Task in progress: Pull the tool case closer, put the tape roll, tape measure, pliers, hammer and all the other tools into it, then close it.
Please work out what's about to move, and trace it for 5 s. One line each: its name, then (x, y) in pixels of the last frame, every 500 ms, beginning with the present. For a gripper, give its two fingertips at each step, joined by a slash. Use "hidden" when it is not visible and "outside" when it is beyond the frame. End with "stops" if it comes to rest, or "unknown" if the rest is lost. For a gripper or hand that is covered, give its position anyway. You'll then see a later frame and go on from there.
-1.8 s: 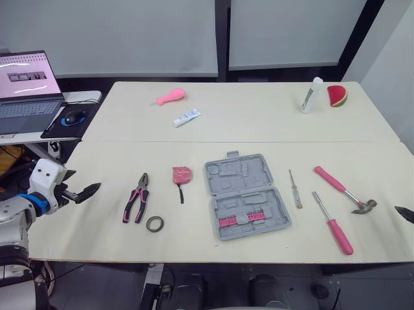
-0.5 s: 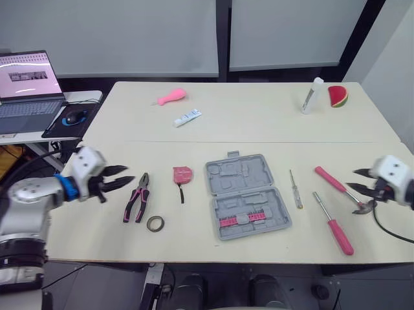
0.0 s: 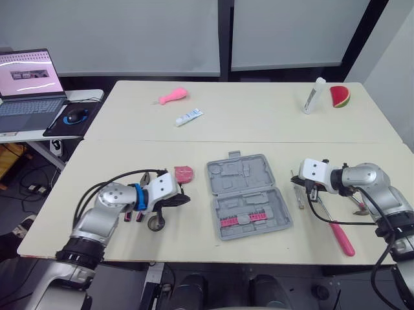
grey plastic tool case: (247, 196) (246, 197) (245, 200) (244, 212) (245, 225) (246, 231) (246, 235) stops
left gripper: (190, 198)/(191, 200) (204, 196)/(204, 198) (212, 197)/(212, 199) (212, 206)/(212, 208) (211, 218)/(211, 220) (209, 223)/(209, 225) (203, 222)/(203, 225) (154, 195)/(163, 204) (94, 176)/(116, 191) (91, 186)/(111, 202) (114, 203)/(125, 225)
right gripper: (290, 178)/(290, 180) (278, 182)/(278, 184) (271, 191)/(271, 193) (272, 207)/(272, 209) (276, 218)/(276, 220) (279, 222)/(279, 224) (288, 218)/(287, 220) (343, 192)/(336, 200) (402, 184)/(384, 199) (352, 180)/(335, 204) (245, 171)/(242, 209)

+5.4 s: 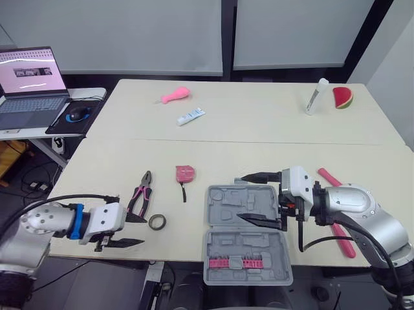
black tape roll: (156, 223) (159, 221) (154, 223) (150, 224) (153, 213) (192, 185) (213, 188) (215, 193) stops
left gripper: (148, 222)/(145, 241) (153, 222)/(151, 236) (154, 222)/(153, 233) (155, 225)/(154, 232) (157, 217)/(156, 220) (194, 188)/(193, 192) (216, 190)/(214, 194) (219, 194)/(217, 198) (221, 196)/(219, 199) stops
right gripper: (240, 179)/(236, 214) (242, 184)/(237, 219) (244, 187)/(238, 222) (245, 188)/(239, 224) (248, 189)/(242, 225) (258, 188)/(248, 219) (257, 188)/(245, 217) stops

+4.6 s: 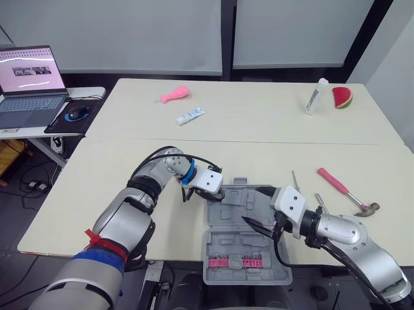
left gripper: (223, 196)/(221, 200) (223, 193)/(221, 200) (223, 191)/(222, 200) (201, 182)/(203, 195) (147, 163)/(155, 184) (104, 157)/(119, 180) (81, 168)/(100, 187) (75, 184)/(96, 201) (98, 204)/(117, 222) (135, 209)/(157, 222) (167, 192)/(191, 197)
right gripper: (255, 189)/(241, 216) (256, 187)/(243, 215) (257, 186)/(244, 214) (280, 181)/(266, 208) (335, 170)/(320, 195) (377, 166)/(361, 189) (400, 171)/(385, 195) (383, 164)/(368, 189) (309, 145)/(297, 173) (264, 150)/(258, 182) (269, 149)/(260, 181)

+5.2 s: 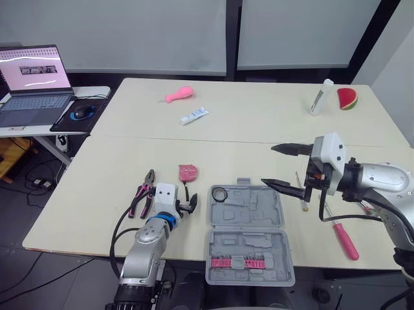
pink tape measure: (184, 175) (184, 175) (186, 174) (187, 182) (183, 203) (177, 218) (178, 218) (174, 220) (174, 220) (174, 221) (202, 207)
left gripper: (173, 191)/(197, 193) (179, 185)/(200, 188) (179, 184)/(187, 185) (183, 195)/(185, 195) (179, 217)/(181, 219) (171, 233)/(174, 237) (153, 224)/(163, 248) (168, 203)/(173, 232) (174, 209)/(179, 236) (170, 211)/(176, 234) (199, 195)/(202, 220)
right gripper: (270, 148)/(261, 180) (272, 147)/(262, 178) (272, 146)/(261, 177) (268, 160)/(261, 193) (260, 183)/(259, 220) (255, 189)/(254, 227) (252, 185)/(251, 224) (251, 183)/(250, 220) (255, 184)/(253, 222) (254, 185)/(252, 223) (260, 185)/(256, 210)

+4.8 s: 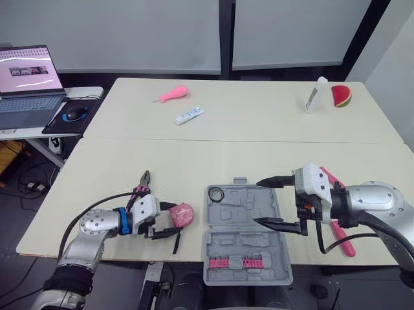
pink tape measure: (182, 215) (232, 194) (241, 202) (241, 203) (241, 203) (271, 222) (302, 241) stops
left gripper: (178, 205)/(183, 228) (230, 180)/(231, 209) (241, 187)/(241, 217) (241, 189)/(241, 219) (241, 186)/(242, 223) (234, 196)/(234, 237) (226, 205)/(226, 251) (229, 208)/(229, 253) (233, 210)/(231, 256) (235, 212)/(233, 258) (234, 214)/(231, 259)
right gripper: (256, 183)/(253, 220) (266, 188)/(260, 195) (241, 198)/(238, 199) (239, 204)/(237, 205) (241, 204)/(239, 205) (271, 222)/(269, 223) (301, 240)/(299, 242) (306, 235)/(306, 248) (311, 231)/(313, 255) (313, 226)/(316, 259) (305, 225)/(309, 257)

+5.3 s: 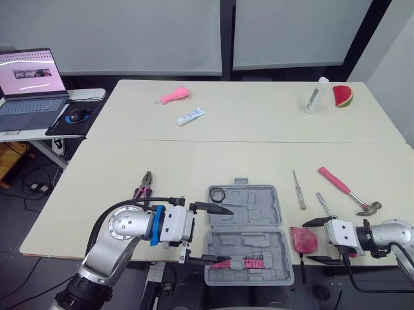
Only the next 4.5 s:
pink tape measure: (303, 240) (302, 241) (290, 225) (277, 209) (266, 196) (263, 197) stops
left gripper: (234, 214)/(231, 258) (235, 212)/(233, 256) (231, 201)/(231, 242) (228, 191)/(230, 228) (225, 182)/(228, 216) stops
right gripper: (302, 225)/(306, 257) (300, 229)/(301, 254) (287, 214)/(289, 237) (275, 199)/(276, 219) (264, 187)/(265, 205) (261, 187)/(265, 205) (263, 181)/(267, 201) (258, 179)/(257, 195) (261, 186)/(258, 197) (261, 187)/(258, 196)

